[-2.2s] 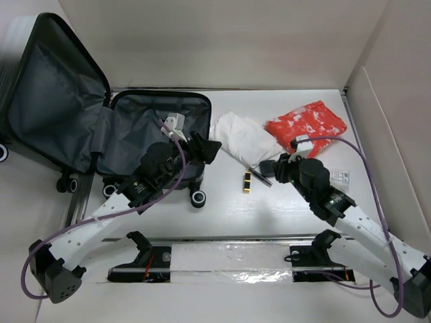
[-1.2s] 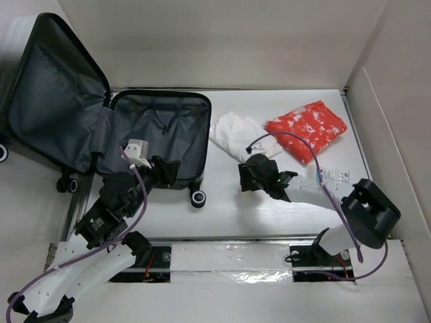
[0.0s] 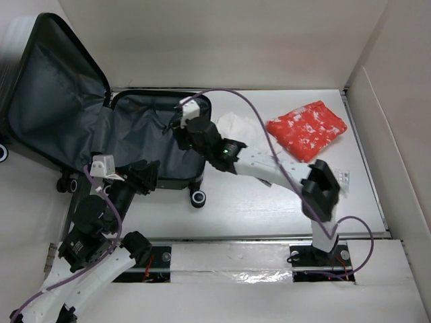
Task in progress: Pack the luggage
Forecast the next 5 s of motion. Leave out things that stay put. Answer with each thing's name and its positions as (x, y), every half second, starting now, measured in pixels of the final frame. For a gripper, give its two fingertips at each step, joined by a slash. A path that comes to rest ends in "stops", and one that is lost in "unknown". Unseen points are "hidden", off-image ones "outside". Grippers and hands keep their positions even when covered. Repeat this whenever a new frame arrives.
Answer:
slim black cosmetic pen: (260, 177) hidden (260, 177) (259, 177) (254, 175) (230, 163) (174, 157) (165, 170) stops
robot's right gripper: (176, 133)/(181, 130) (160, 146)/(172, 136) (261, 165)/(269, 163) (259, 181)/(271, 178) (255, 182)/(257, 182) (234, 166)/(237, 165) (218, 146)/(223, 144) (255, 166)/(276, 164) (256, 166)/(273, 164) (255, 177)/(276, 175) (253, 170)/(270, 169)

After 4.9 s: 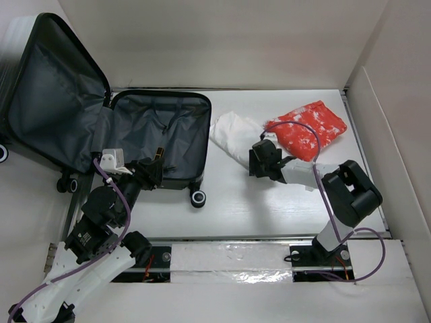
black square case: (264, 168) (252, 178) (200, 171) (185, 168) (185, 168) (185, 168) (185, 168) (185, 168) hidden hidden hidden
white plastic packet with blue label: (328, 180) (328, 180) (328, 180) (328, 180) (324, 170) (318, 156) (270, 148) (160, 152) (136, 149) stops
robot's left gripper: (152, 157)/(163, 157) (153, 157)/(164, 157) (151, 157)/(163, 158) (152, 158)/(163, 159) (148, 160)/(160, 162) (147, 160)/(159, 162) (149, 159)/(161, 160) (153, 157)/(162, 157) (213, 150)/(215, 150) (239, 151)/(254, 148) (231, 169)/(246, 161)
robot's right gripper: (254, 169)/(271, 169) (240, 179)/(258, 175) (186, 140)/(206, 132) (303, 154)/(310, 158) (334, 167)/(347, 185) (331, 171)/(331, 171) (259, 135)/(261, 136) (232, 130)/(234, 130) (281, 139)/(283, 139) (304, 138)/(321, 142) (301, 139)/(317, 142)

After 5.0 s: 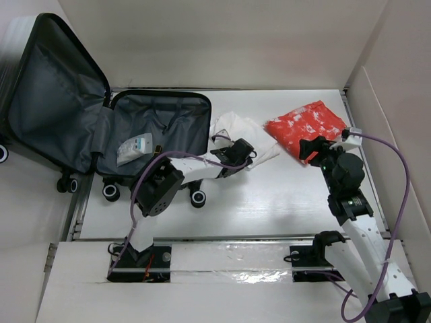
white plastic packet with blue label: (135, 149) (135, 149) (135, 149) (135, 149) (135, 149) (135, 149) hidden hidden (128, 155) stops
folded white garment: (244, 139) (244, 139) (246, 139) (243, 133) (201, 88) (161, 121) (154, 146) stops
red and white patterned garment: (306, 131) (306, 131) (306, 131) (306, 131) (306, 131) (306, 131) (306, 131) (305, 131) (298, 134) (283, 144) (277, 151)
robot's left gripper: (231, 168)/(246, 160) (236, 159)/(246, 151) (244, 155)/(245, 155) (238, 114)/(239, 114) (199, 54)/(200, 53) (160, 135)/(161, 134) (140, 152)/(149, 141) (175, 131)/(180, 128) (231, 142)/(248, 140) (243, 144)/(261, 142) (234, 167)/(253, 164)
robot's right gripper: (301, 139)/(317, 142) (296, 141)/(312, 143) (298, 140)/(313, 142) (298, 140)/(314, 142) (296, 141)/(312, 143) (294, 141)/(310, 143) (296, 143)/(305, 144) (318, 146)/(333, 160) (315, 141)/(315, 141) (291, 158)/(291, 159) (278, 155)/(291, 162)

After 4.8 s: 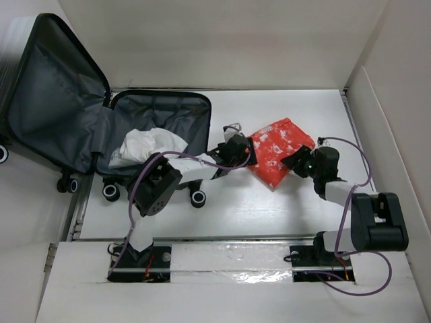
space-print suitcase: (102, 113) (102, 113) (102, 113) (102, 113) (101, 114) (101, 114) (101, 114) (101, 114) (101, 113) (113, 113) (134, 122)
red and white patterned garment: (277, 151) (277, 151) (277, 149) (227, 122) (166, 114) (158, 126) (155, 127) (154, 127) (154, 127) (154, 127) hidden
robot's left gripper: (237, 160)/(255, 157) (240, 162)/(258, 157) (250, 153)/(252, 153) (237, 118)/(240, 118) (133, 125)/(135, 123) (123, 135)/(131, 128) (66, 154)/(72, 141) (48, 173)/(56, 157) (43, 158)/(48, 149) (50, 150)/(51, 149) (122, 148)/(139, 145)
robot's right gripper: (280, 159)/(287, 164) (281, 151)/(296, 156) (282, 152)/(298, 155) (283, 154)/(299, 156) (284, 155)/(301, 156) (288, 155)/(298, 155) (289, 157)/(290, 157) (285, 160)/(289, 159) (282, 161)/(287, 161) (283, 161)/(288, 161) (280, 163)/(284, 162)

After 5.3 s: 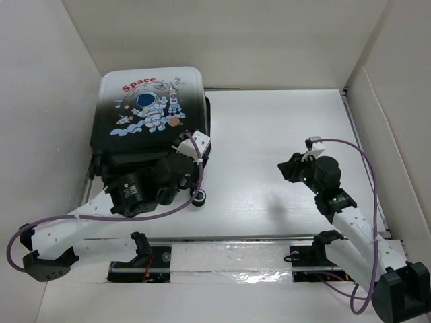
space-print suitcase: (151, 131) (153, 132) (153, 132) (166, 133) (189, 134) (209, 136) (221, 138) (223, 139) (224, 143) (229, 144) (232, 145)
robot's left gripper: (186, 157)/(198, 163) (141, 97)/(152, 94) (80, 110)/(81, 109) (84, 132)/(85, 131) (117, 148)/(118, 147) (156, 160)/(156, 159) (169, 171)/(170, 170) (175, 173)/(176, 173) (198, 199)/(199, 199) (184, 184)/(200, 182) (172, 129)/(174, 128)
robot's right gripper: (278, 164)/(282, 163) (274, 165)/(274, 165) (274, 164)/(274, 164) (274, 162)/(274, 162) (287, 158)/(287, 158) (294, 156)/(304, 157) (303, 92)/(313, 95) (263, 97)/(265, 97) (246, 90)/(254, 87) (245, 64)/(261, 59) (292, 131)/(292, 131)

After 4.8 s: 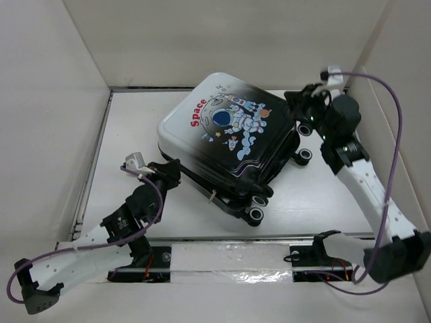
space-print suitcase: (232, 145) (232, 145) (231, 145) (227, 142) (221, 133) (217, 133) (224, 133) (228, 133) stops
robot's left gripper: (176, 159)/(178, 158) (142, 88)/(143, 86) (158, 118)/(159, 116) (163, 140)/(164, 139) (174, 170)/(175, 169) (188, 176)/(189, 176) (207, 182)/(209, 181) (208, 181)/(210, 181) (208, 181)/(210, 181) (208, 181)/(210, 181) (227, 190)/(229, 190)
robot's right gripper: (285, 91)/(285, 91) (294, 161)/(294, 161) (288, 163)/(288, 163) (280, 149)/(280, 149) (247, 101)/(260, 101) (225, 79)/(241, 74) (263, 161)/(263, 161) (270, 188)/(275, 186) (260, 192)/(268, 188) (261, 185)/(263, 184) (259, 191)/(259, 191)

